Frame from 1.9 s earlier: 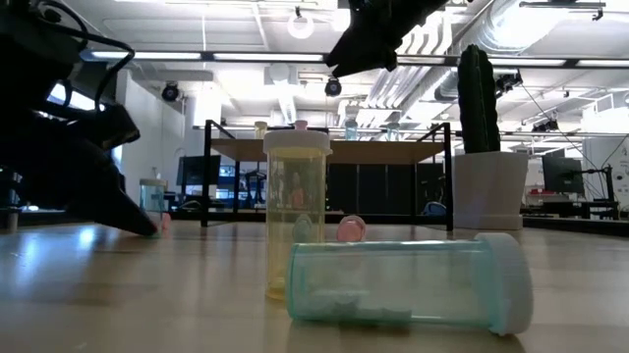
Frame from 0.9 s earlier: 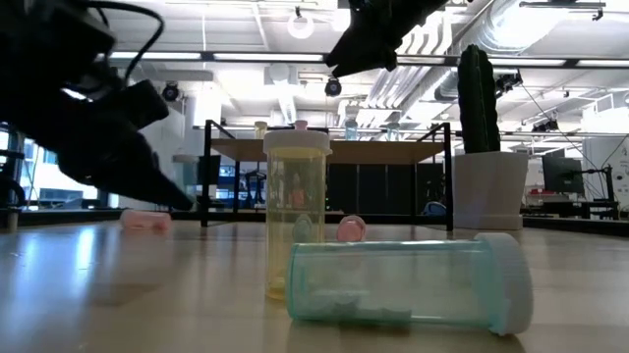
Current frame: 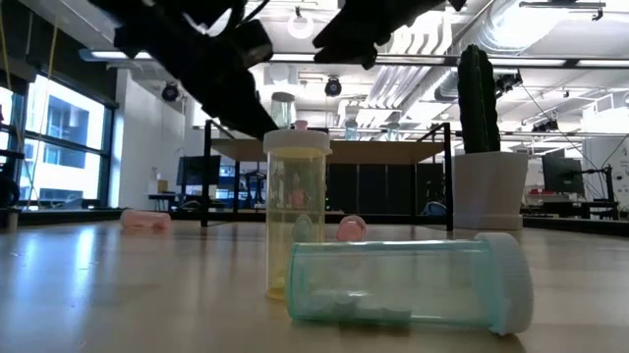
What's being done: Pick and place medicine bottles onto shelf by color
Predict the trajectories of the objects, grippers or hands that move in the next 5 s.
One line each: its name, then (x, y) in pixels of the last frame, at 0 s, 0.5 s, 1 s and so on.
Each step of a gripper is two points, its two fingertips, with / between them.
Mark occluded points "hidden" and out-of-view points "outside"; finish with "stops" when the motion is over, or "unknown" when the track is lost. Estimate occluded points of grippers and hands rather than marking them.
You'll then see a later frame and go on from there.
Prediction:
green pill bottle: (283, 115) (284, 113) (292, 103) (305, 92) (319, 81) (337, 71) (369, 88) (386, 119) (395, 124) (398, 125) (400, 126)
robot's left gripper: (284, 144)/(284, 142) (283, 142)/(283, 140) (295, 130)/(296, 127) (295, 130)/(296, 128) (294, 131)/(297, 126) (293, 115)/(296, 108) stops
robot's right gripper: (314, 47)/(314, 61) (289, 73)/(289, 86) (284, 81)/(283, 92) (284, 83)/(283, 90) (290, 80)/(290, 87) (330, 44)/(332, 50) (362, 87)/(366, 90) (380, 111)/(385, 113) (395, 92)/(400, 94) (396, 95)/(401, 98) (392, 115)/(398, 117)

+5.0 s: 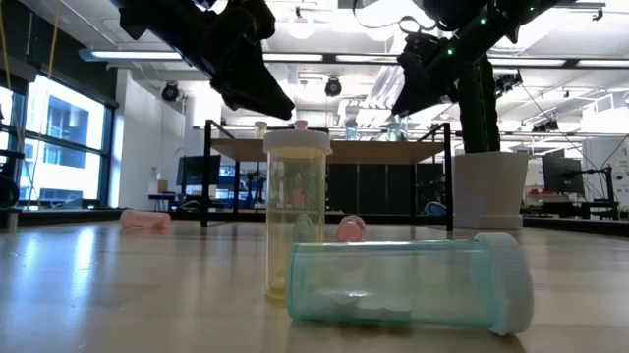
robot's left gripper: (291, 117)/(293, 110) (289, 119)/(291, 112) (289, 119)/(291, 113) (289, 119)/(291, 113) (285, 120)/(287, 114) (261, 106)/(260, 98) (199, 114)/(192, 103) (104, 121)/(79, 104) outside outside outside
robot's right gripper: (392, 115)/(398, 117) (388, 120)/(393, 122) (389, 121)/(395, 123) (390, 122)/(398, 124) (397, 96)/(406, 102) (401, 63)/(406, 75) (405, 50)/(410, 66) (390, 87)/(396, 98) (384, 88)/(391, 99) (376, 77)/(383, 90) (367, 64)/(375, 79)

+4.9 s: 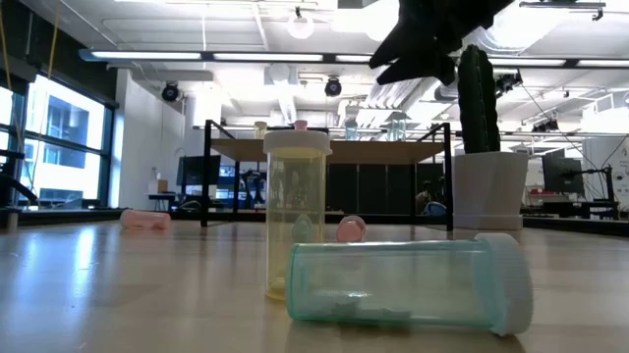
blue bottle with red pills: hidden hidden hidden hidden hidden hidden hidden hidden (66, 132) (187, 127) (237, 116)
robot's left gripper: outside outside outside outside outside outside outside outside (85, 160)/(67, 157) (196, 152)/(190, 148) (246, 132)/(244, 130)
robot's right gripper: (369, 68)/(377, 82) (364, 60)/(372, 75) (365, 59)/(372, 74) (365, 58)/(371, 74) (364, 57)/(370, 73) (364, 57)/(370, 73) (364, 57)/(370, 73) (363, 38)/(366, 58) outside/(359, 19) (311, 15)/(312, 40) (288, 42)/(293, 61)

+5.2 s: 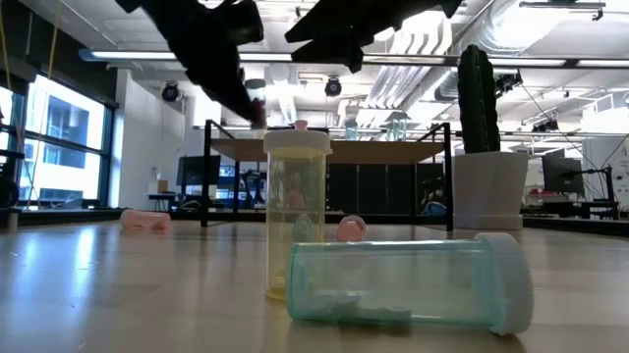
blue bottle with red pills: (255, 104) (255, 99) (251, 102) (253, 101) (268, 92) (272, 91) (274, 93) (288, 81) (324, 37) (344, 34) (347, 69)
robot's left gripper: (258, 121)/(257, 119) (259, 115)/(258, 112) (250, 122)/(249, 119) (250, 123)/(249, 119) (271, 106)/(271, 102) (271, 107)/(271, 103) (271, 107)/(271, 103) (270, 110)/(270, 103) stops
robot's right gripper: (287, 41)/(292, 59) (281, 33)/(284, 51) (275, 37)/(280, 54) (257, 63)/(262, 77) (258, 65)/(263, 79) (259, 67)/(263, 77) (261, 70)/(264, 77) (276, 60)/(278, 67) (321, 7)/(324, 14) (333, 25)/(338, 28) (341, 60)/(346, 63)

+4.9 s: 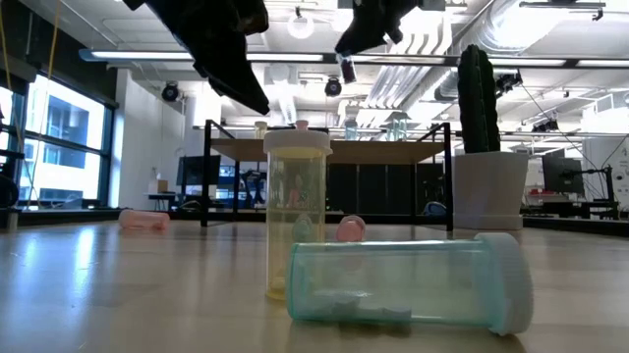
blue bottle with red pills: (347, 69) (347, 72) (345, 104) (350, 120) (351, 128) stops
robot's left gripper: (267, 112)/(267, 106) (266, 114)/(265, 108) (265, 114)/(265, 108) (265, 114)/(265, 108) (265, 114)/(264, 109) (265, 114)/(264, 109) (265, 115)/(264, 109) (265, 115)/(264, 109) (258, 119)/(257, 114) (235, 129)/(232, 124) (179, 144)/(174, 142)
robot's right gripper: (336, 52)/(341, 55) (340, 54)/(345, 59) (337, 88)/(344, 92) (340, 109)/(346, 112) (343, 116)/(350, 117) (344, 117)/(351, 119) (344, 118)/(351, 120) (342, 118)/(353, 121) (342, 111)/(353, 115) (342, 69)/(351, 76) (339, 48)/(345, 60)

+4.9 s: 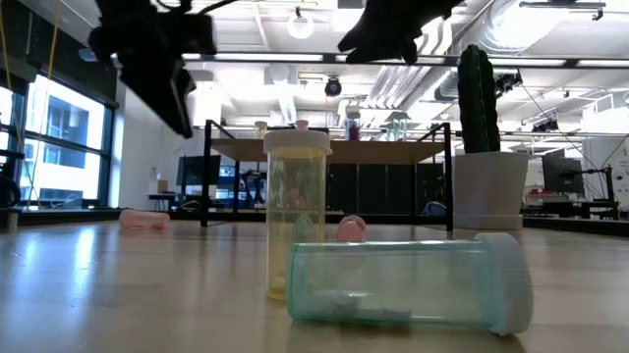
pink pill bottle: (144, 221) (144, 221) (144, 221) (144, 221) (144, 221) (144, 220) (144, 220) (161, 203) (250, 120) (295, 79) (327, 48)
robot's left gripper: (190, 138)/(184, 135) (150, 171)/(143, 172) (156, 186)/(152, 187) (162, 185)/(151, 189) (153, 206)/(140, 212) (158, 221)/(146, 229) (150, 228)/(146, 230) (172, 219)/(173, 214) (266, 138)/(273, 123) (326, 85)/(330, 72) (336, 63)/(337, 50)
robot's right gripper: (339, 51)/(346, 62) (339, 49)/(346, 61) (342, 53)/(348, 64) (342, 53)/(348, 65) (342, 54)/(348, 65) (342, 54)/(348, 65) (342, 54)/(348, 65) (341, 52)/(347, 64) (345, 36)/(342, 48) (351, 15)/(337, 4) (346, 32)/(334, 11)

